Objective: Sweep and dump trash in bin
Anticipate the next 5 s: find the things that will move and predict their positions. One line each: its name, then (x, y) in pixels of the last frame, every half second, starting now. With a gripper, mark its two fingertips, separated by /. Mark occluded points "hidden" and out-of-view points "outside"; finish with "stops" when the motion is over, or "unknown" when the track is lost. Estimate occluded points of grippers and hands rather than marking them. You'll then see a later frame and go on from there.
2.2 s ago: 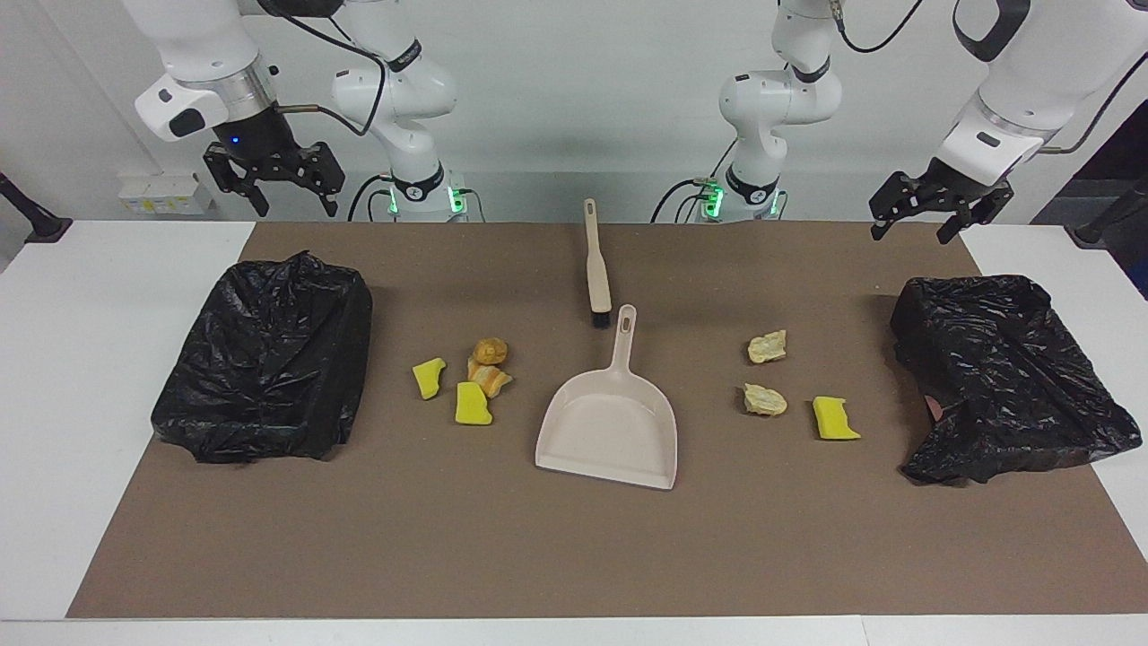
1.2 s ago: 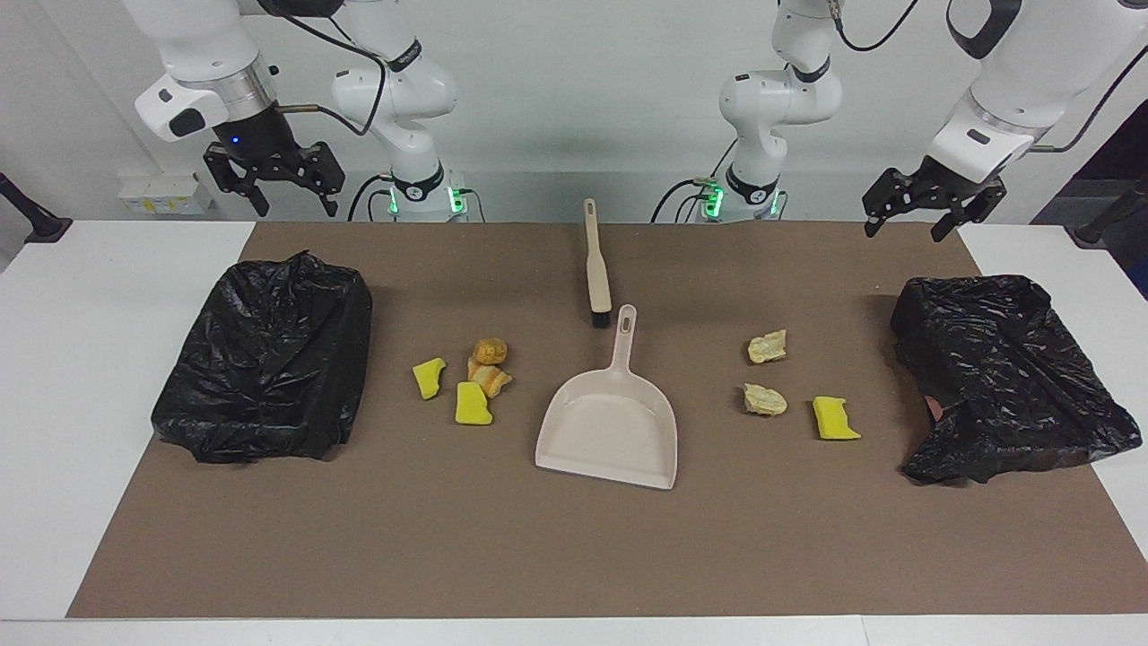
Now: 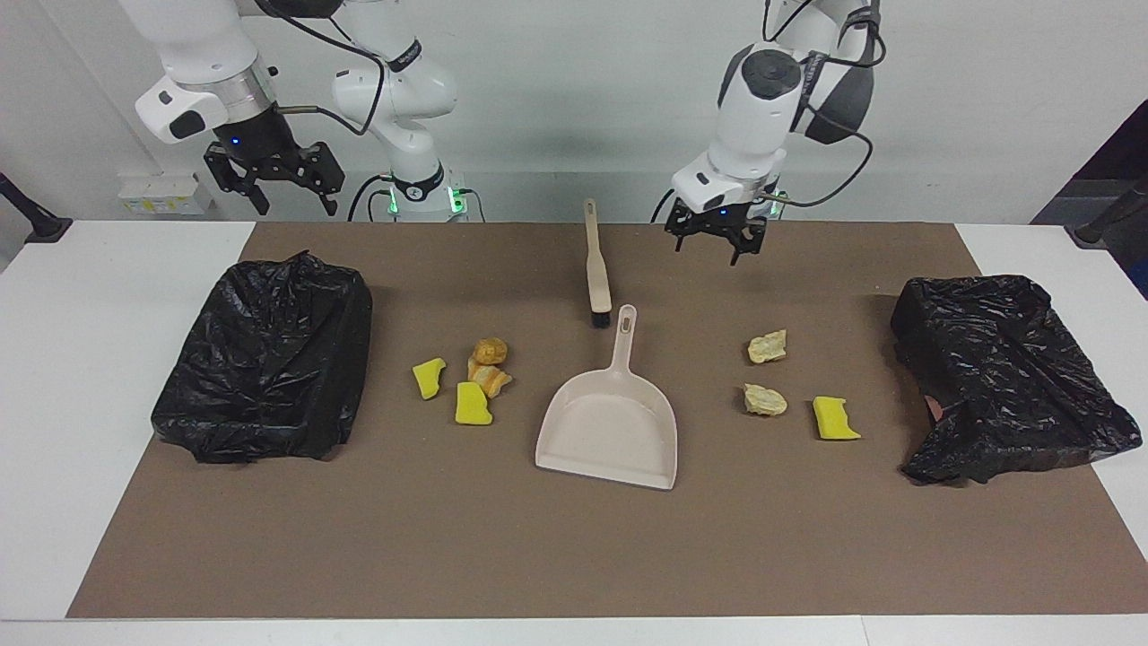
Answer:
beige hand brush: (597, 269) (597, 269) (597, 270) (604, 271) (644, 272) (726, 286) (818, 330) (866, 362) (849, 380) (801, 374) (820, 353)
beige dustpan: (610, 418) (610, 418) (610, 418) (610, 418) (612, 420) (617, 424) (617, 424) (617, 424) (617, 424) (618, 424) (618, 390)
pale pastry piece: (764, 400) (764, 400) (764, 400) (764, 400) (764, 400) (764, 400) (764, 400) (764, 400) (764, 400) (739, 393) (725, 389)
yellow sponge piece: (834, 418) (834, 418) (834, 418) (834, 418) (834, 418) (834, 418) (834, 418) (834, 418) (814, 408) (775, 384) (760, 374)
robot's left gripper: (615, 248)/(659, 259) (569, 233)/(610, 241) (582, 243)/(600, 245) (590, 243)/(602, 245) (632, 232)/(645, 231) (703, 246)/(717, 244) (796, 293)/(810, 292) (856, 340)/(870, 340) (839, 349)/(853, 352) (802, 328)/(815, 335) (829, 310)/(843, 315)
robot's right gripper: (286, 221)/(349, 220) (295, 225)/(356, 224) (295, 225)/(356, 224) (295, 225)/(357, 224) (307, 225)/(369, 224) (394, 255)/(452, 256) (528, 315)/(578, 328) (632, 340)/(679, 355) (640, 344)/(685, 359) (652, 347)/(671, 353) (606, 312)/(623, 311)

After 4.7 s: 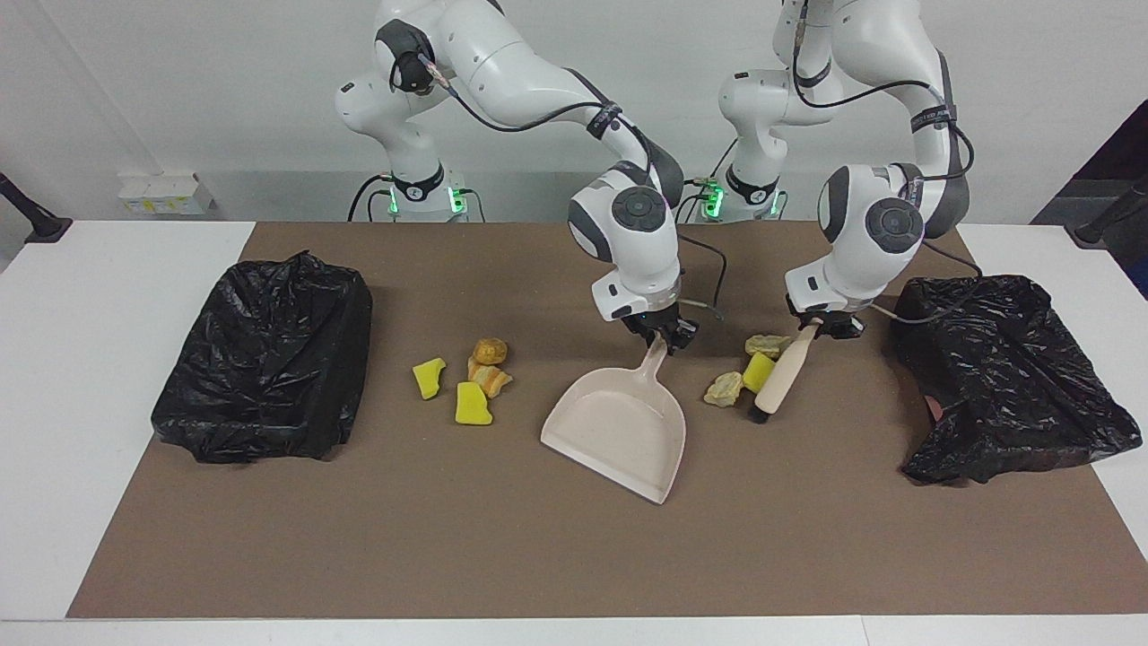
beige hand brush: (784, 368) (841, 345) (843, 330) (808, 353) (769, 356) (703, 336) (689, 313) (734, 301) (739, 299) (692, 299) (724, 315)
beige dustpan: (619, 424) (617, 370) (617, 324) (617, 323) (622, 326) stops
pale pastry piece: (768, 345) (768, 346) (768, 346) (765, 346) (744, 338) (721, 324) (712, 318) (712, 318) (706, 319) (665, 328) (631, 339)
pale pastry piece: (725, 389) (725, 389) (725, 389) (725, 389) (713, 387) (656, 352) (614, 321) stops
yellow sponge piece: (759, 373) (761, 375) (761, 375) (759, 375) (736, 367) (681, 329) (646, 301) (646, 301) (646, 301) (639, 302) (646, 316)
robot's left gripper: (805, 324)/(818, 331) (838, 300)/(853, 303) (822, 296)/(836, 295) (786, 320)/(799, 321) (744, 315)/(757, 318) (695, 295)/(707, 300) (686, 272)/(699, 276) (725, 263)/(737, 261) (708, 267)/(720, 266) (646, 262)/(658, 263) (713, 278)/(726, 278)
robot's right gripper: (644, 340)/(661, 343) (574, 291)/(590, 286) (537, 283)/(546, 270) (538, 299)/(543, 285) (552, 305)/(557, 292) stops

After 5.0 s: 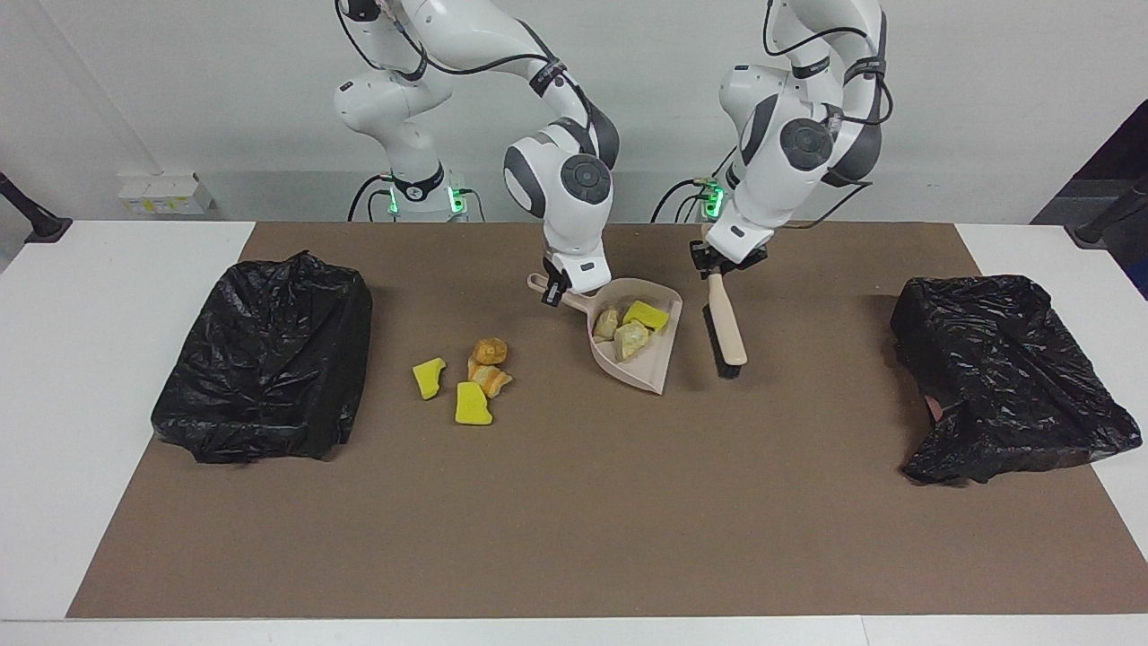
beige hand brush: (721, 314) (773, 323) (802, 320) (754, 305) (663, 284) (639, 277) stops
beige dustpan: (628, 328) (628, 328) (600, 335) (484, 322) (315, 313) (220, 308) (203, 307) (203, 299) (242, 304) (375, 341) (500, 389)
pale pastry piece: (631, 339) (631, 339) (602, 344) (481, 331) (314, 322) (230, 319) (269, 329) (311, 338) stops
pale pastry piece: (606, 323) (606, 323) (577, 328) (456, 312) (294, 300) (204, 294) (236, 302) (282, 320) (294, 330) stops
yellow sponge piece: (646, 316) (646, 316) (621, 322) (510, 308) (349, 298) (261, 292) (279, 294) (311, 293) hidden (318, 291) (318, 291)
robot's left gripper: (708, 277)/(720, 277) (770, 280)/(784, 279) (786, 278)/(800, 277) (742, 266)/(756, 266) (642, 249)/(654, 249) (623, 255)/(648, 254) (668, 289)/(711, 284) (761, 325)/(808, 324) (855, 287)/(911, 289) (875, 260)/(936, 262) (876, 260)/(937, 261)
robot's right gripper: (553, 304)/(559, 291) (553, 303)/(559, 291) (526, 302)/(534, 289) (405, 274)/(418, 260) (227, 260)/(243, 247) (101, 248)/(120, 236) (95, 255)/(109, 240) (95, 251)/(105, 235) (134, 226)/(152, 214) (311, 256)/(331, 250) (486, 300)/(505, 298)

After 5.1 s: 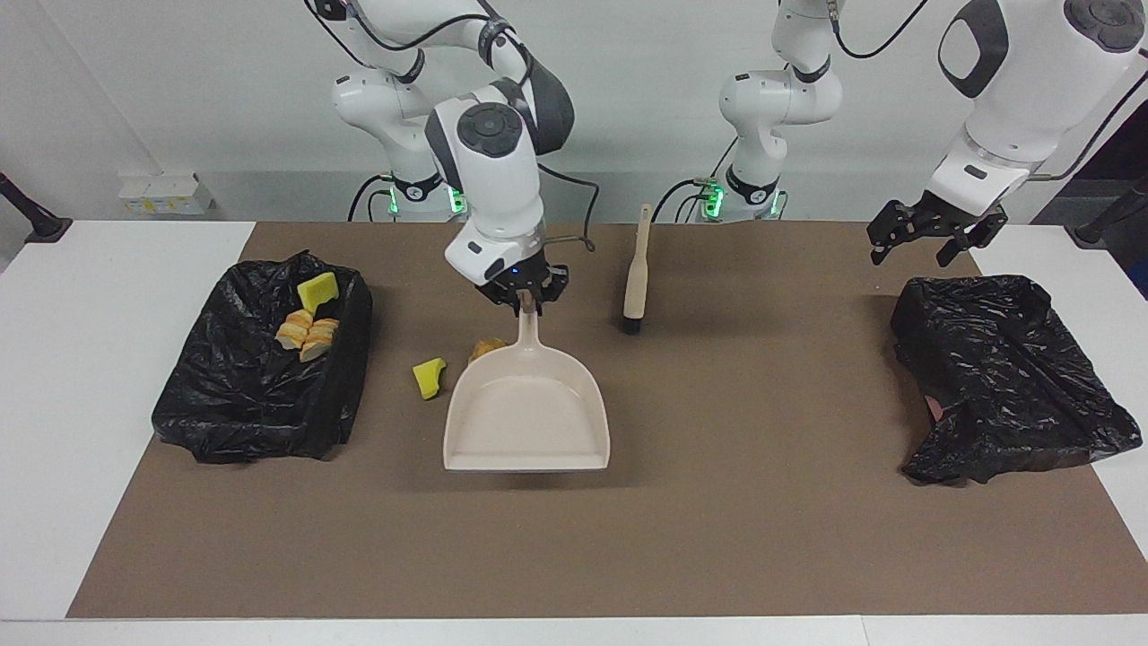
beige hand brush: (637, 275) (637, 275) (637, 275) (637, 275) (637, 275) (637, 275) (637, 275) (631, 275) (619, 276) (542, 289) (497, 310)
beige dustpan: (527, 400) (632, 446) (646, 449) stops
robot's left gripper: (879, 260)/(940, 261) (879, 260)/(940, 261) (879, 260)/(940, 260) (879, 260)/(940, 260) (879, 260)/(940, 260) (879, 260)/(940, 260) (864, 256)/(926, 259) (838, 264)/(901, 270) (745, 308)/(805, 320) (648, 354)/(702, 364) (626, 365)/(676, 372)
robot's right gripper: (519, 314)/(538, 313) (629, 363)/(647, 363) (641, 370)/(658, 370) (639, 376)/(665, 375) (614, 344)/(666, 342) (626, 260)/(673, 258) (606, 242)/(647, 242) (614, 239)/(645, 239) (620, 240)/(632, 240) (537, 237)/(550, 237) (492, 268)/(505, 267)

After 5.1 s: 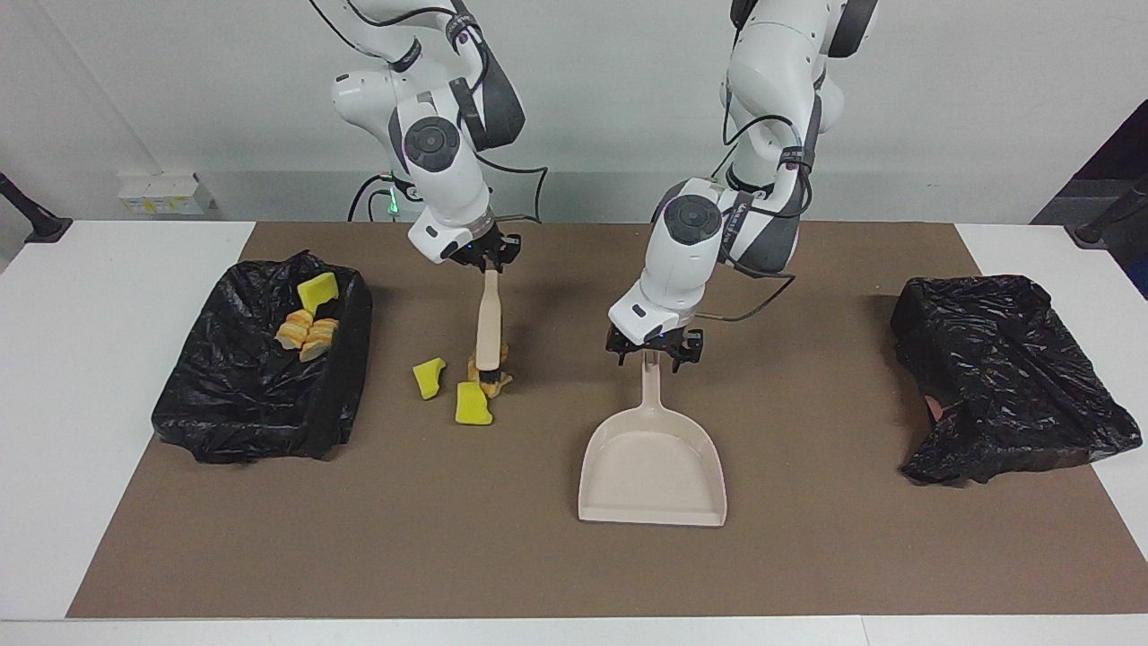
beige hand brush: (490, 316) (487, 317) (484, 319) (466, 325) (423, 334) (428, 360) (515, 352) (553, 328) (482, 316) (431, 316) (464, 321)
beige dustpan: (651, 456) (649, 455) (650, 450) (680, 419) (664, 398) (633, 368) (612, 358) stops
small yellow sponge piece: (429, 377) (429, 377) (429, 377) (429, 377) (429, 377) (450, 376) (533, 363) (586, 353) stops
yellow sponge piece: (472, 406) (472, 406) (472, 406) (472, 406) (472, 406) (486, 405) (547, 402) (595, 394) stops
striped croissant: (488, 377) (488, 377) (488, 377) (488, 377) (488, 377) (502, 376) (561, 371) (613, 367) stops
golden bread roll: (490, 352) (490, 352) (490, 352) (488, 350) (457, 341) (443, 342) (450, 341) (450, 341) (448, 334) (451, 324) (484, 322)
robot's left gripper: (622, 363)/(672, 369) (624, 363)/(656, 368) (665, 354)/(683, 359) (733, 333)/(750, 344) (743, 334)/(754, 350) (709, 333)/(713, 349) (695, 324)/(699, 339) (685, 329)/(689, 343) stops
robot's right gripper: (486, 270)/(499, 270) (484, 271)/(498, 270) (481, 273)/(494, 272) (462, 281)/(476, 280) (409, 288)/(423, 289) (410, 315)/(424, 315) (508, 311)/(521, 309) (550, 283)/(563, 279) (437, 263)/(451, 263) (419, 271)/(432, 271) (462, 274)/(475, 273)

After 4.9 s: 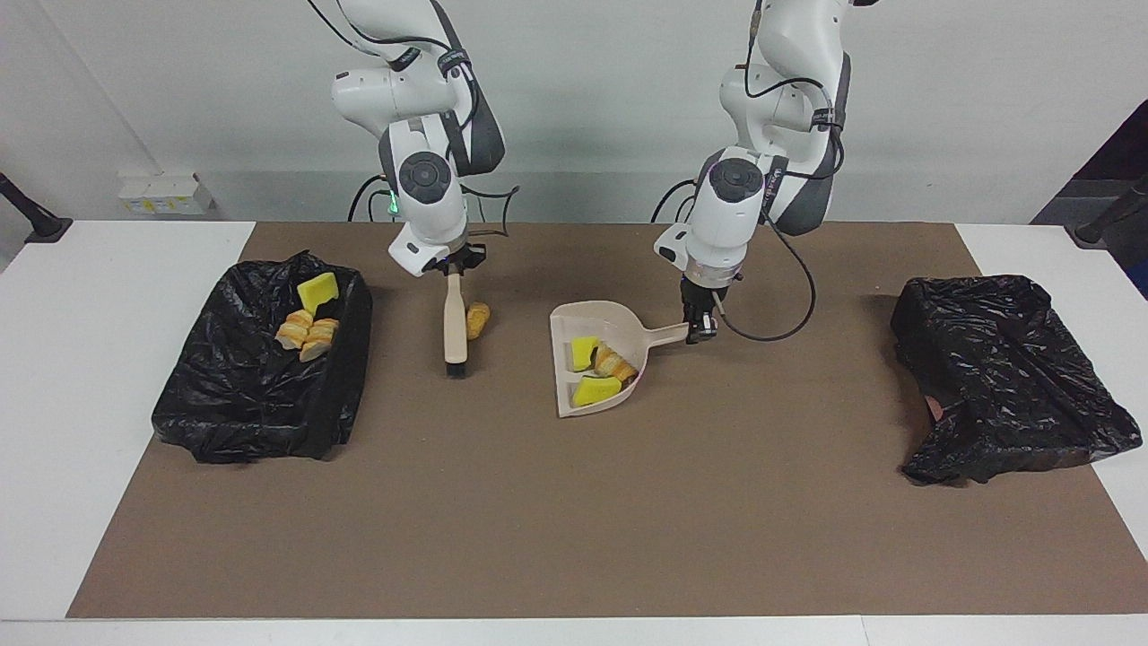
beige hand brush: (454, 318) (504, 334) (509, 324) (479, 298) (510, 296) (541, 288) (545, 266) (567, 256) (569, 277) (510, 324) (472, 355)
beige dustpan: (605, 355) (605, 355) (605, 355) (606, 355) (610, 355) (615, 354) (645, 359) (674, 361) (683, 360) (676, 363) (671, 364)
small yellow sponge piece: (585, 353) (585, 353) (585, 353) (587, 352) (600, 346) (620, 338) (650, 339) (678, 339) (685, 336) (674, 336) (667, 336)
yellow sponge piece: (597, 389) (597, 389) (598, 389) (599, 389) (599, 385) (598, 377) (623, 384) (653, 387) (661, 385) (654, 386) (649, 388)
striped croissant: (612, 364) (612, 364) (613, 364) (615, 362) (621, 362) (630, 361) (660, 365) (691, 366) (700, 366) (690, 370) (683, 373)
golden bread roll: (475, 321) (518, 323) (513, 321) (514, 321) (547, 319) (594, 315) (626, 320) (605, 343) (557, 368) (534, 368) (518, 368)
robot's left gripper: (687, 329)/(691, 343) (687, 329)/(691, 343) (687, 329)/(691, 343) (689, 330)/(693, 344) (688, 328)/(690, 342) (692, 329)/(694, 342) (727, 336)/(732, 351) (769, 332)/(774, 348) (769, 336)/(773, 352) (758, 343)/(762, 360) (745, 337)/(749, 361)
robot's right gripper: (448, 273)/(461, 273) (500, 289)/(513, 288) (501, 278)/(515, 278) (475, 247)/(487, 249) (547, 268)/(559, 269) (572, 259)/(585, 259) (534, 221)/(548, 221) (566, 215)/(578, 215) (573, 230)/(585, 230) (511, 273)/(524, 274) (453, 323)/(467, 322)

